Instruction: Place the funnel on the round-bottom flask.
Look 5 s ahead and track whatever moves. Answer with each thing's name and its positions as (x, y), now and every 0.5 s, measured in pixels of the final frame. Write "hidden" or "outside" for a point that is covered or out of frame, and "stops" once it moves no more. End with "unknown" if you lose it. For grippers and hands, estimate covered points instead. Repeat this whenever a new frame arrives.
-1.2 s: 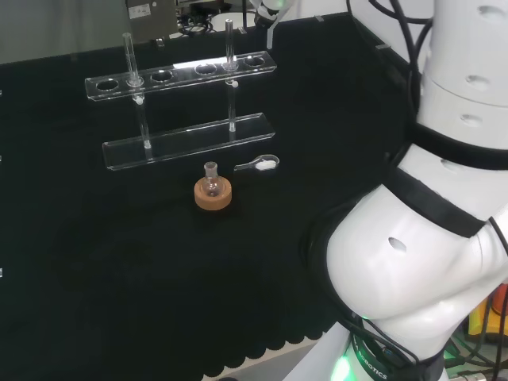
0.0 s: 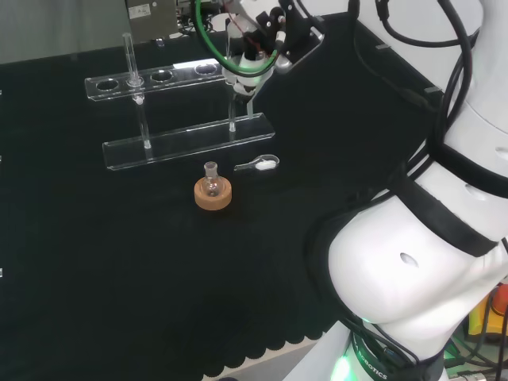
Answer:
translucent plastic funnel: (248, 83) (239, 93) (228, 104) (221, 112) (216, 119) (212, 125) (210, 130) (210, 133) (210, 136) (208, 140) (207, 144)
robot's hand: (243, 77) (235, 90) (222, 96) (215, 105) (211, 116) (206, 123) (203, 124) (202, 127) (204, 129) (202, 132) (202, 137)

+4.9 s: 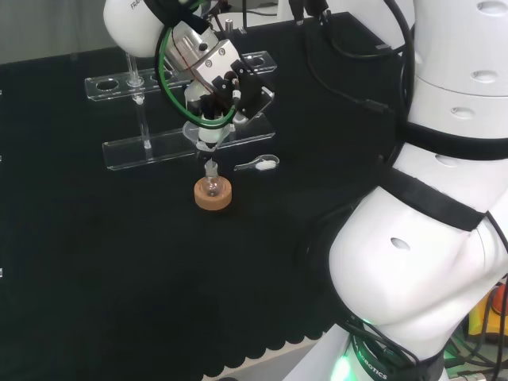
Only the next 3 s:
robot's hand: (202, 136) (200, 139) (204, 143) (206, 146) (213, 138) (211, 136) (212, 119)

